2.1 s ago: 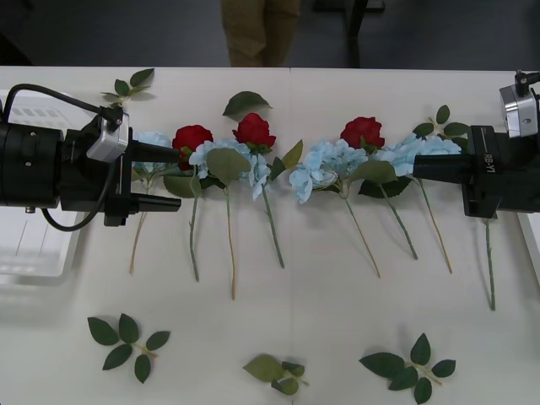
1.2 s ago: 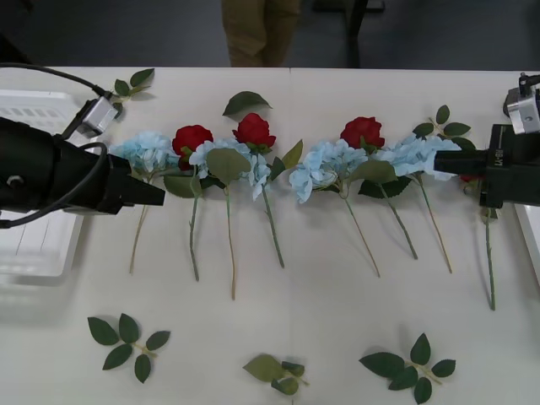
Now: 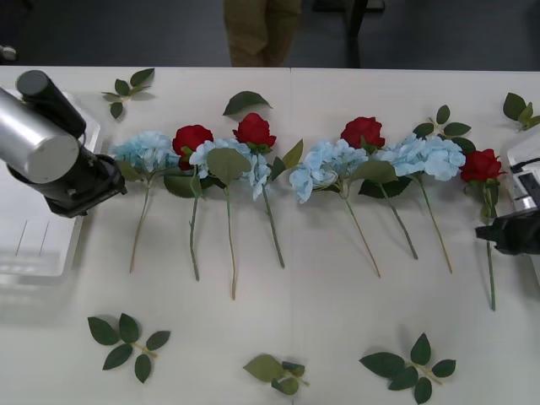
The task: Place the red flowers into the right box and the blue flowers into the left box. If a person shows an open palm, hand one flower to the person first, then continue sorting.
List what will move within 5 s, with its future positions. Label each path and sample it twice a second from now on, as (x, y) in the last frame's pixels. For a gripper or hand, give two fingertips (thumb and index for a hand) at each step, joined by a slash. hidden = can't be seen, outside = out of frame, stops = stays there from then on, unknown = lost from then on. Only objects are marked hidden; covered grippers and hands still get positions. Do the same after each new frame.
blue hydrangea flower: (144, 192) (144, 192) (144, 192) (144, 192) (143, 192) (135, 191) (131, 192) (92, 169) (39, 143) (8, 136) (11, 157)
red rose: (485, 221) (466, 211) (466, 207) (465, 207) (458, 207) (466, 206) (537, 122) hidden hidden hidden hidden
robot's left gripper: (120, 191)/(87, 210) (162, 193)/(131, 208) (157, 198)/(125, 211) (154, 196)/(122, 207) (150, 202)/(124, 211) (137, 208)/(137, 208) (136, 213)/(136, 214) (109, 195)/(108, 195) (29, 164)/(29, 164) (2, 156)/(2, 156) outside
robot's right gripper: (482, 232)/(502, 226) (447, 215)/(468, 210) (453, 203)/(474, 198) (456, 197)/(479, 193) (449, 198)/(454, 197) (456, 194)/(456, 194) outside outside outside outside (517, 162)/outside

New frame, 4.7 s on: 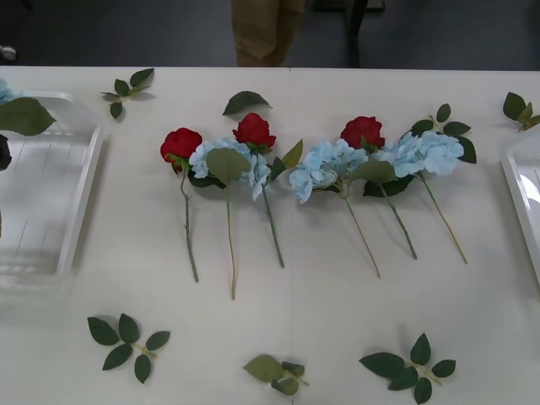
blue hydrangea flower: (4, 139) (16, 169) (21, 181) stops
blue hydrangea flower: (422, 186) (422, 186) (422, 186) (422, 186) (457, 174) (479, 154) (454, 99) (396, 85) (394, 57) (385, 39) (371, 25)
hand on the left: outside outside outside outside outside outside (231, 35)/(268, 56) (224, 90)/(262, 123) (219, 107)/(258, 141) (253, 97)/(282, 125) (295, 84)/(314, 105)
robot's left gripper: outside outside (11, 180)/outside (69, 166)/(22, 201) (139, 156)/(105, 197) (177, 175)/(144, 213) (189, 180)/(156, 219) (199, 182)/(167, 222) (196, 192)/(146, 196) (196, 186)/(147, 195) (196, 187)/(147, 196)
robot's right gripper: outside (477, 169)/(507, 162) (419, 202)/(446, 190) (407, 186)/(418, 179) (415, 182)/(415, 182) (475, 154)/(475, 154) (449, 84)/(448, 84) (369, 75)/(369, 75) (371, 60)/(371, 60) outside outside

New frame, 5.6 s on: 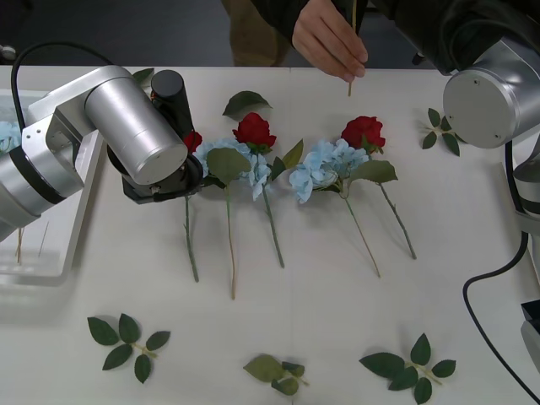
red rose: (184, 197) (184, 197) (184, 197) (184, 197) (184, 197) (184, 197) (180, 199) (179, 203) (179, 207) (181, 200) (200, 148)
red rose: (379, 181) (379, 181) (379, 181) (379, 181) (379, 181) (379, 181) (380, 181) (412, 163) (463, 133) (525, 116) hidden
blue hydrangea flower: (354, 8) (338, 5) (322, 3) hidden hidden hidden hidden hidden hidden hidden hidden
hand on the left: (346, 68)/(351, 80) (330, 60)/(335, 73) (314, 52)/(320, 65) outside outside outside outside outside outside outside outside
robot's left gripper: (196, 187)/(147, 196) (196, 187)/(147, 196) (196, 187)/(147, 196) (197, 188)/(149, 198) (196, 198)/(151, 209) (201, 199)/(159, 211) (194, 203)/(169, 208) (185, 206)/(184, 206) (188, 208)/(188, 208) (181, 210)/(181, 210) (199, 153)/(198, 154)
robot's right gripper: outside outside outside (402, 93)/(449, 83) (431, 187)/(470, 182) (389, 161)/(424, 159) (367, 179)/(395, 170) (381, 172)/(382, 172) (409, 136)/(410, 136) outside outside

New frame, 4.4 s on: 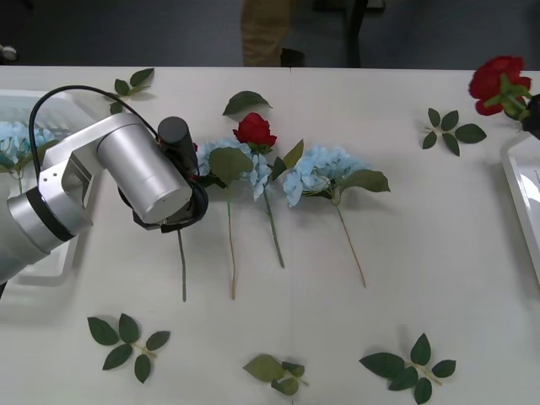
red rose: (178, 209) (192, 161) (229, 98) (272, 92) (321, 87) (353, 81) (367, 76) stops
robot's left gripper: (180, 215)/(179, 215) (195, 164)/(194, 164) (231, 105)/(230, 106) (275, 85)/(275, 85) (307, 118)/(307, 118) (350, 111)/(349, 111) (361, 104)/(360, 104) (358, 104)/(358, 103) (357, 103)/(356, 103) (361, 102)/(360, 101) (357, 103)/(355, 101)
robot's right gripper: (533, 124)/(534, 124) outside outside outside outside (474, 122)/(483, 119) (472, 153)/(458, 147) (392, 160)/(373, 153) (345, 160)/(328, 152) (304, 160)/(298, 157) (292, 159)/(291, 159)

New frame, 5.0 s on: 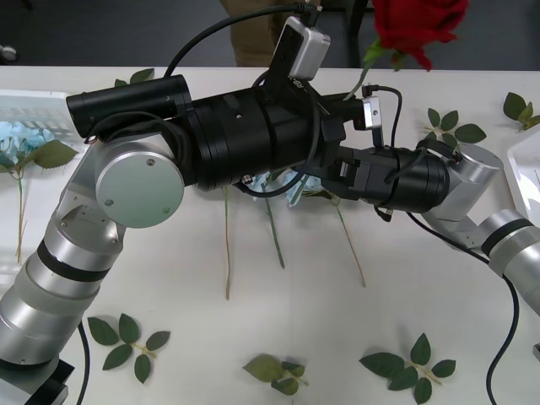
red rose: (368, 76) (356, 64) hidden hidden hidden hidden (520, 30) (510, 24) (443, 14) hidden hidden
hand on the right: outside outside outside (405, 0)/(390, 17) (344, 100)/(311, 137) (339, 105)/(305, 140) (335, 105)/(302, 140) (344, 102)/(314, 139) (310, 89)/(317, 87) outside outside
robot's left gripper: (357, 103)/(355, 101) (388, 122)/(343, 84) (385, 118)/(338, 80) (304, 129)/(269, 110) (250, 177)/(214, 169) (237, 178)/(199, 179) stops
robot's right gripper: (292, 159)/(291, 159) (298, 150)/(297, 150) (419, 119)/(419, 119) outside outside outside (476, 57)/(477, 56) (468, 36)/(469, 36) (406, 32)/(408, 32) (377, 10)/(379, 10) (372, 12)/(379, 11)

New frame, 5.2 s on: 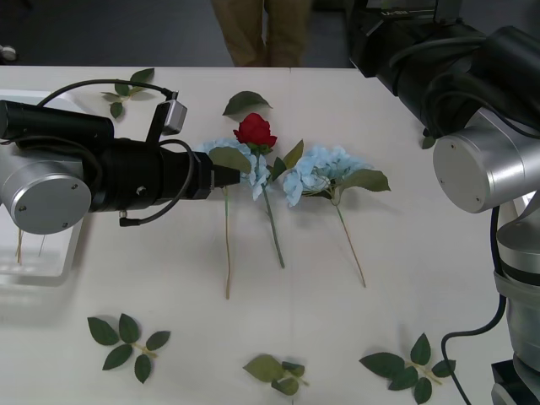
blue hydrangea flower: (335, 202) (335, 202) (335, 202) (335, 202) (335, 202) (337, 201) (332, 178) (329, 140) (338, 77) (342, 71) (343, 73)
robot's left gripper: (235, 176)/(197, 177) (235, 176)/(196, 177) (234, 176)/(196, 177) (234, 176)/(196, 176) (211, 205)/(169, 201) (190, 206)/(141, 223) (214, 203)/(173, 230) (227, 218)/(180, 207) (239, 212)/(193, 209) (240, 219)/(197, 214) (246, 224)/(202, 218)
robot's right gripper: (359, 13)/(388, 11) (339, 15)/(401, 12) (372, 91)/(428, 81) (419, 216)/(462, 196) (348, 231)/(384, 214) (332, 206)/(351, 197) (341, 200)/(341, 200) (324, 147)/(324, 147) (332, 80)/(333, 80) stops

